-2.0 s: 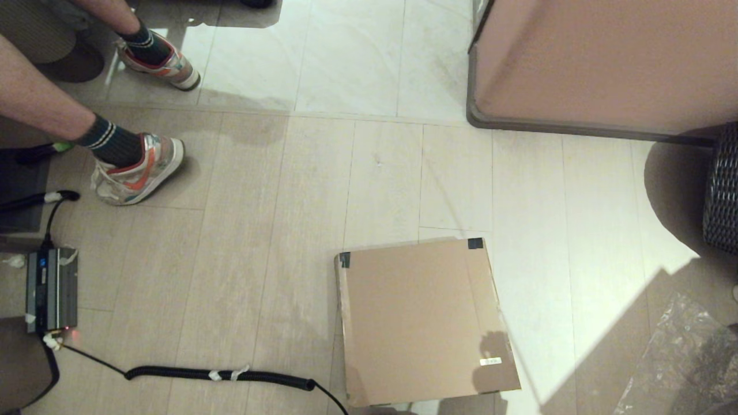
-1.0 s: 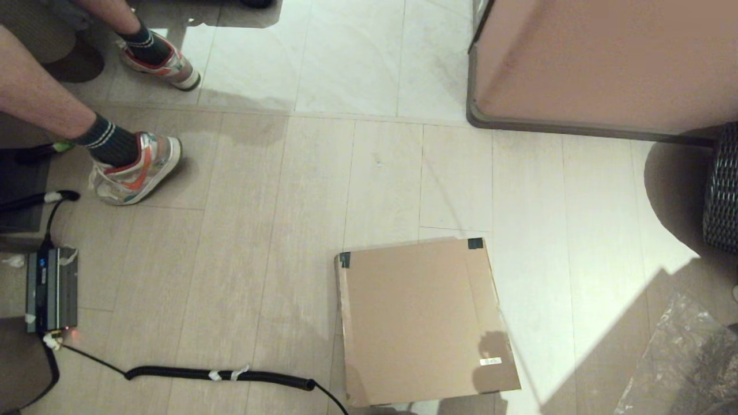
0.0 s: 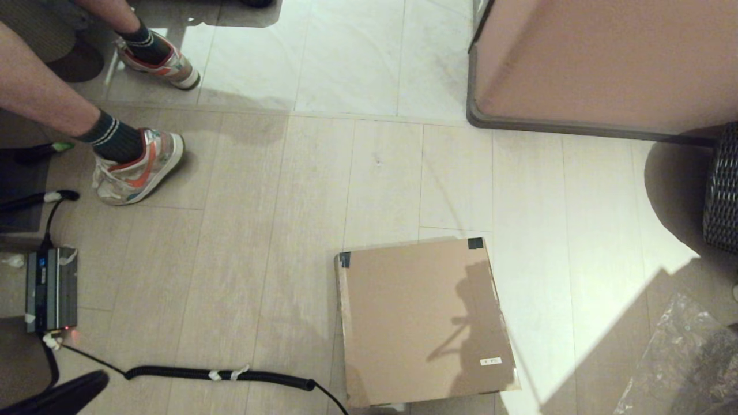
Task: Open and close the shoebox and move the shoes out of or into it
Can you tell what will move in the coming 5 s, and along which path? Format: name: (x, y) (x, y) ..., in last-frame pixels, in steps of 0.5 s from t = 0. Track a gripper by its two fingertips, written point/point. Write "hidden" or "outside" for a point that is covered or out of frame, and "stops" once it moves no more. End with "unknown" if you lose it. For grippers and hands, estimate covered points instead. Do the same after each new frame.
brown cardboard shoebox: (424, 320) (424, 320) (424, 320) (424, 320) (424, 320) (417, 320) (411, 319) stops
robot's left gripper: (98, 370)/(100, 370) (226, 331)/(228, 331) (279, 326)/(281, 326) (328, 332)/(329, 333) (329, 341)/(330, 341) (330, 339)/(332, 339) (323, 326)/(324, 326) (314, 329)/(315, 329) (316, 333)/(317, 333) (323, 325)/(325, 325) (316, 320)/(318, 320)
robot's right gripper: outside (613, 305)/(615, 305) (556, 314)/(558, 314) (528, 324)/(530, 324) (516, 339)/(518, 339) (505, 344)/(506, 344) (488, 346)/(489, 346) (492, 351)/(493, 351) (490, 350)/(492, 349) (487, 348)/(489, 348) (498, 346)/(500, 346)

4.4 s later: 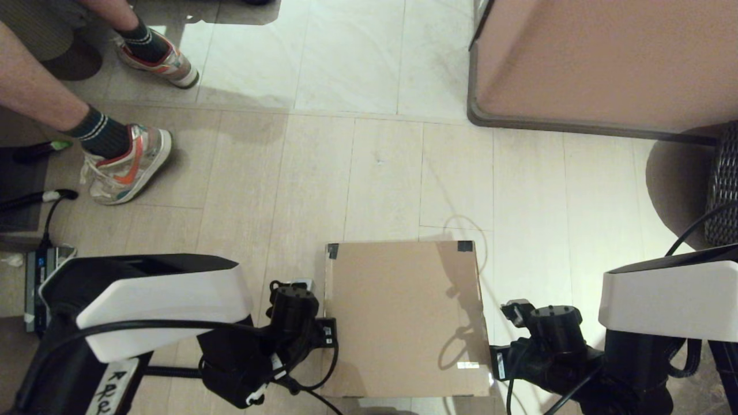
brown cardboard shoebox: (405, 318) (405, 318) (406, 318) (406, 318) (407, 318) (411, 319) (411, 319) (410, 319) (421, 313) (429, 309) (429, 309)
robot's left gripper: (323, 326)/(324, 326) (318, 321)/(320, 321) (309, 323)/(310, 323) (318, 328)/(319, 328) (322, 336)/(323, 336) (320, 341)/(322, 341) (325, 337)/(326, 337) (326, 342)/(327, 341) (336, 336)/(338, 335) stops
robot's right gripper: (487, 348)/(488, 348) (496, 347)/(497, 347) (507, 344)/(508, 344) (506, 349)/(507, 349) (500, 376)/(501, 376) (500, 372)/(501, 372) (494, 367)/(495, 367) (492, 366)/(493, 366) (491, 362)/(493, 362) (524, 349)/(525, 349) (541, 348)/(542, 348)

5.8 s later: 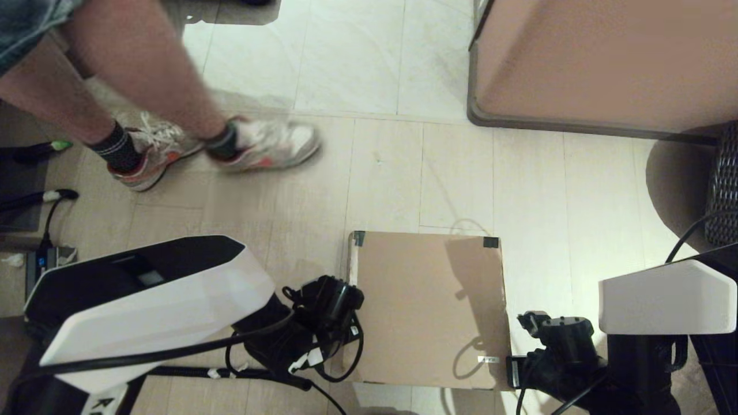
brown cardboard shoebox: (428, 310) (425, 311) (423, 311) (431, 320) (431, 323) (429, 324) (428, 312) (428, 280) (429, 247) (416, 247) (408, 252)
robot's left gripper: (342, 333)/(343, 333) (339, 333)/(341, 332) (335, 329)/(336, 328) (332, 319)/(334, 318) (317, 305)/(319, 305) (274, 281)/(275, 280) (253, 289)/(254, 288) (253, 293)/(254, 292) (256, 295)/(257, 294) (258, 300)/(260, 299) (252, 298)/(254, 297)
robot's right gripper: (502, 359)/(503, 359) (493, 354)/(494, 355) (497, 362)/(498, 363) (501, 383)/(502, 384) (506, 388)/(507, 389) (509, 386)/(510, 387) (510, 363)/(511, 364) (519, 290)/(519, 291) (511, 226)/(511, 228) (498, 236)/(499, 237) (502, 299)/(504, 299)

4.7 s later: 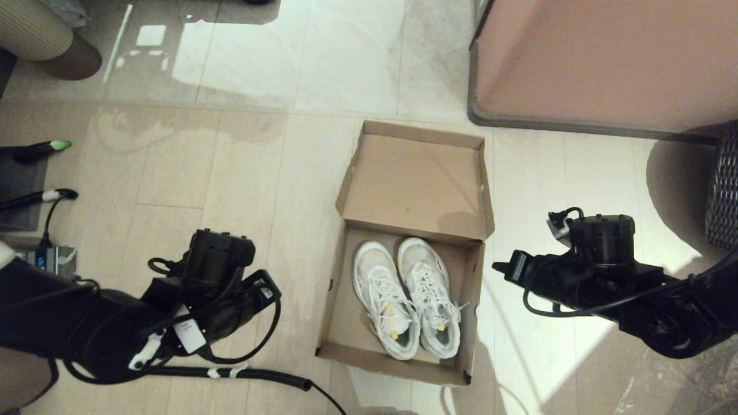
brown cardboard shoebox: (408, 252) (408, 252) (408, 252) (408, 252) (408, 252) (408, 252) (408, 247) (409, 238) (409, 231) (416, 235) (420, 236)
white sneaker: (385, 300) (385, 300) (385, 300) (385, 300) (385, 299) (386, 299) (387, 293) (389, 283) (391, 276) (404, 284) (417, 287)
white sneaker: (430, 297) (430, 297) (430, 297) (430, 297) (430, 297) (430, 297) (431, 292) (432, 282) (432, 274) (449, 282) (471, 286)
robot's left gripper: (256, 298)/(257, 297) (248, 294)/(249, 293) (243, 292)/(244, 291) (237, 288)/(239, 287) (231, 285)/(233, 284) (227, 285)/(228, 284) (224, 288)/(226, 287) (219, 286)/(221, 285) (207, 290)/(209, 289) (207, 284)/(209, 284) (204, 282)/(206, 281)
robot's right gripper: (494, 263)/(495, 263) (480, 309)/(482, 309) (435, 333)/(462, 328) (414, 328)/(453, 321) (399, 321)/(440, 314) (403, 314)/(441, 309) (417, 310)/(434, 307) (423, 293)/(428, 292) (419, 284)/(424, 283) (435, 294)/(441, 293) (448, 300)/(455, 298)

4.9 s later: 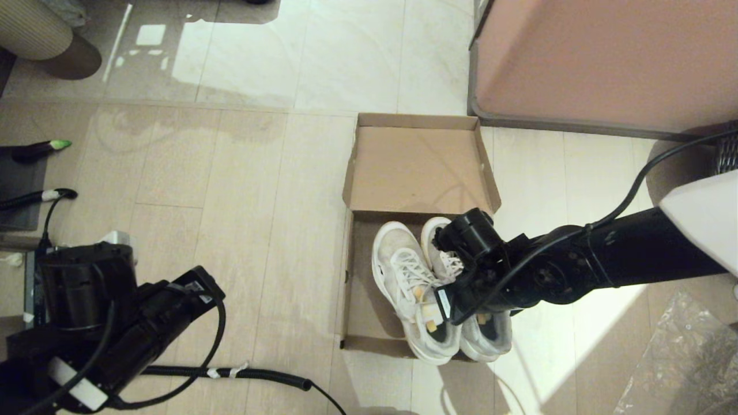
white sneaker: (414, 290) (435, 267) (506, 230) (564, 224) (570, 236) (559, 244) (551, 246) (544, 249) stops
white sneaker: (467, 289) (497, 266) (576, 237) (632, 240) (629, 251) (613, 258) (601, 263) (589, 268) (587, 269) stops
robot's left gripper: (205, 282)/(206, 281) (199, 282)/(201, 281) (202, 277)/(204, 276) (206, 274)/(208, 273) (212, 272)/(214, 271) (218, 275)/(220, 275) stops
robot's right gripper: (446, 300)/(453, 298) (469, 283)/(476, 281) (548, 240)/(556, 240) (615, 238)/(624, 239) (607, 247)/(614, 249) (583, 258)/(589, 259) (566, 272)/(582, 275) (561, 268)/(596, 276) (559, 274)/(602, 285) (548, 271)/(590, 281) (557, 275)/(578, 280)

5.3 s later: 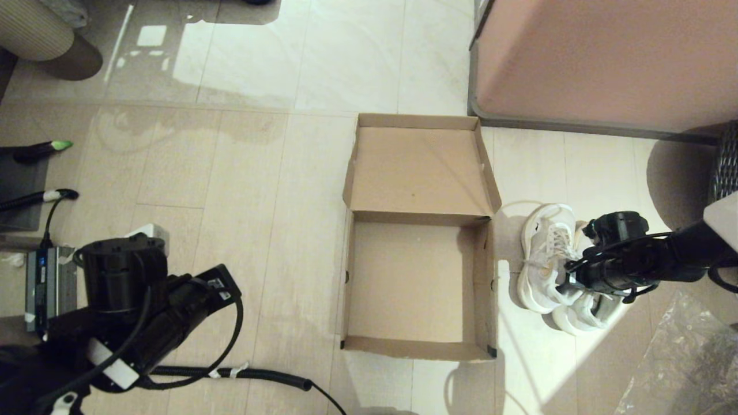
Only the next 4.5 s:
brown cardboard shoebox: (420, 236) (420, 236) (420, 236) (420, 236) (420, 236) (420, 236) (422, 244) (424, 251) stops
white sneaker: (548, 258) (570, 263) (573, 278) (512, 292) (442, 307) (402, 312) (394, 320) (396, 331) stops
white sneaker: (589, 277) (629, 279) (640, 287) (578, 298) (505, 309) (460, 314) (444, 322) (444, 330) stops
robot's left gripper: (218, 280)/(220, 279) (214, 298)/(215, 297) (215, 301)/(217, 300) (211, 300)/(213, 300) (208, 295)/(210, 295) (206, 298)/(208, 297) (202, 307)/(204, 306) stops
robot's right gripper: (571, 280)/(581, 283) (605, 280)/(615, 282) (628, 291)/(640, 292) (560, 314)/(570, 313) (474, 320)/(484, 317) (435, 330)/(443, 328) (420, 324)/(429, 323) (417, 320)/(442, 316) (410, 325)/(447, 319) (420, 328)/(436, 325)

